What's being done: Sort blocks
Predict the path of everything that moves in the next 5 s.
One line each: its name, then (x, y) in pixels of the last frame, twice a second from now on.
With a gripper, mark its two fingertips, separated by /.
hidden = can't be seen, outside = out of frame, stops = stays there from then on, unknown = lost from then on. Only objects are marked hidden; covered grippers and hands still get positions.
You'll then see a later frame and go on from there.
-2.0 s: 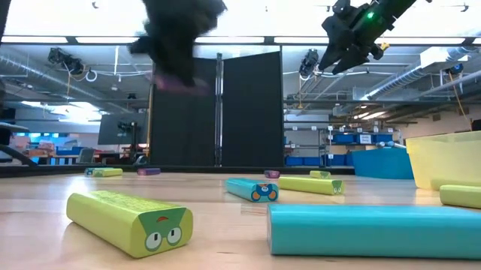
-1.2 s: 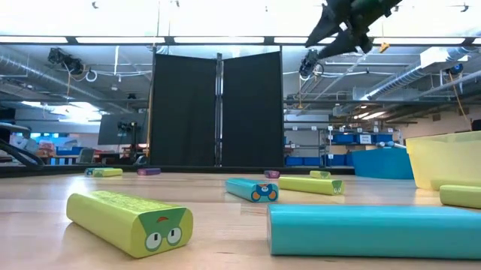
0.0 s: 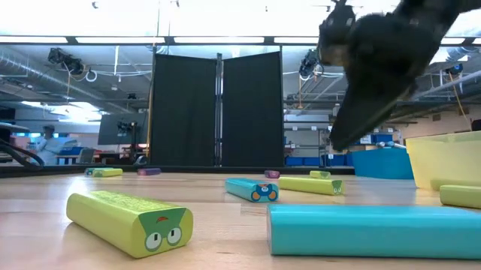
lime green block: (310, 185) (310, 185) (310, 184) (357, 114) (449, 89) hidden hidden hidden hidden hidden hidden
purple block: (149, 172) (149, 172) (149, 172) (149, 172) (149, 172) (149, 172) (149, 172) (149, 172) (149, 172) (151, 168) (172, 88)
robot's left gripper: outside outside outside (172, 12)/(188, 9) (181, 92)/(195, 90) (165, 139)/(179, 142) (143, 150)/(162, 157) (144, 171)/(163, 174) (145, 176)/(157, 177) (151, 170)/(157, 170) (173, 91)/(177, 88)
robot's right gripper: (331, 146)/(336, 154) (313, 198)/(328, 194) (315, 199)/(322, 198) (328, 117)/(332, 119) outside outside outside outside/(456, 56) (474, 24)/(452, 54) (461, 18)/(442, 49) (365, 37)/(373, 56)

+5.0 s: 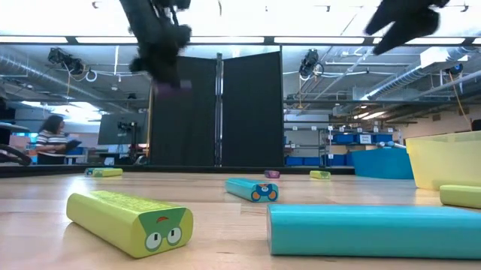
purple block: (172, 88) (54, 3) hidden hidden hidden hidden hidden hidden hidden hidden hidden
lime green block: (320, 175) (320, 175) (320, 175) (320, 175) (320, 175) (329, 142) (337, 108) (389, 74) (463, 69) hidden hidden
robot's left gripper: (173, 91)/(177, 88) (54, 9)/outside outside outside outside outside (140, 15)/(160, 8) (174, 58)/(192, 60) (203, 98)/(214, 97) (224, 144)/(221, 144) (260, 126)/(232, 129)
robot's right gripper: (365, 37)/(373, 56) (305, 82)/(325, 92) (275, 146)/(298, 151) (287, 158)/(311, 161) (306, 177)/(332, 175) (315, 186)/(324, 185) (320, 147)/(327, 147) (378, 69)/(378, 74) outside outside outside

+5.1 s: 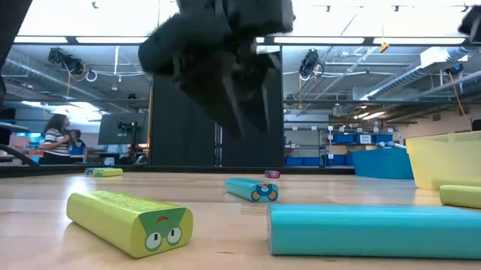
teal block: (252, 190) (252, 190) (257, 190) (248, 189) (299, 149) (350, 110) (353, 114) (353, 97) (361, 79) (356, 85) (328, 95)
robot's left gripper: (263, 135)/(237, 140) (262, 180)/(233, 189) (261, 189)/(235, 199) (245, 215)/(234, 220) (331, 143)/(334, 145) (350, 112)/(357, 109) (353, 118)/(358, 113) (353, 98)/(358, 92) (366, 75)/(367, 67) (367, 76)/(369, 69) (310, 110)/(315, 110)

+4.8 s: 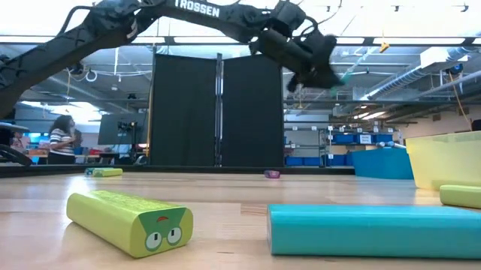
teal block: (340, 84) (317, 105) (327, 94) (341, 70) (345, 62) (350, 54) (357, 67) (364, 85) (372, 103) hidden hidden
robot's left gripper: (337, 90)/(342, 87) (313, 106)/(318, 107) (328, 93)/(333, 94) (336, 67)/(341, 70) (349, 49)/(355, 53) (351, 48)/(357, 52) (347, 48)/(354, 52) (336, 47)/(353, 53) outside outside (198, 44)/(205, 49)
robot's right gripper: outside outside (378, 41)/(390, 57) (362, 37)/(371, 56) (356, 39)/(364, 58) (355, 44)/(358, 53) (353, 41)/(355, 45) (365, 56)/(369, 58) (371, 97)/(376, 97) (376, 127)/(383, 127) (347, 104)/(363, 112)

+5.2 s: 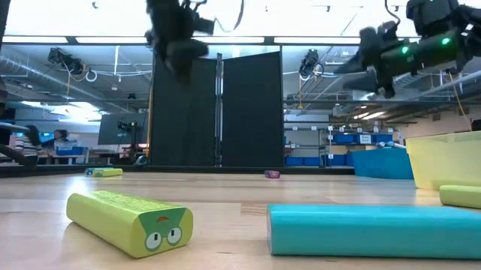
lime green block: (107, 173) (107, 173) (107, 173) (108, 173) (113, 173) (121, 173) (219, 105) (350, 83) (445, 100) (466, 156) hidden
robot's left gripper: (180, 84)/(188, 90) (115, 142)/(126, 149) (102, 158)/(115, 166) (96, 166)/(111, 170) (101, 177)/(116, 179) (110, 176)/(117, 177) (213, 114)/(218, 109) (345, 92)/(353, 84) (453, 105)/(466, 95) (455, 121)/outside (391, 83)/(421, 72)
robot's right gripper: (333, 75)/(342, 87) (326, 44)/(326, 63) (307, 40)/(308, 61) (300, 48)/(301, 68) (299, 45)/(300, 65) (301, 28)/(301, 50) outside outside outside outside outside

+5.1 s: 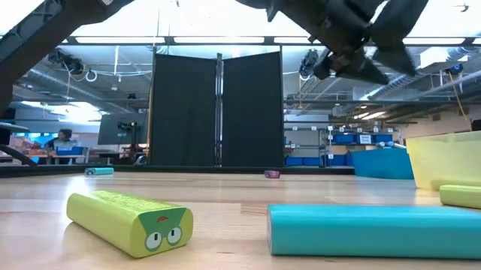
purple block: (272, 174) (272, 174) (272, 174) (272, 174) (272, 174) (272, 174) (271, 174) (215, 126) hidden hidden hidden
robot's left gripper: (387, 82)/(413, 73) (319, 84)/(334, 80) (232, 47)/(241, 35) (183, 1)/outside outside outside outside outside outside outside outside
robot's right gripper: outside outside (286, 40)/(298, 51) (275, 128)/(289, 133) (261, 154)/(281, 155) (265, 182)/(287, 180) (271, 184)/(279, 183) (202, 136)/(210, 141) outside/(88, 20) outside outside

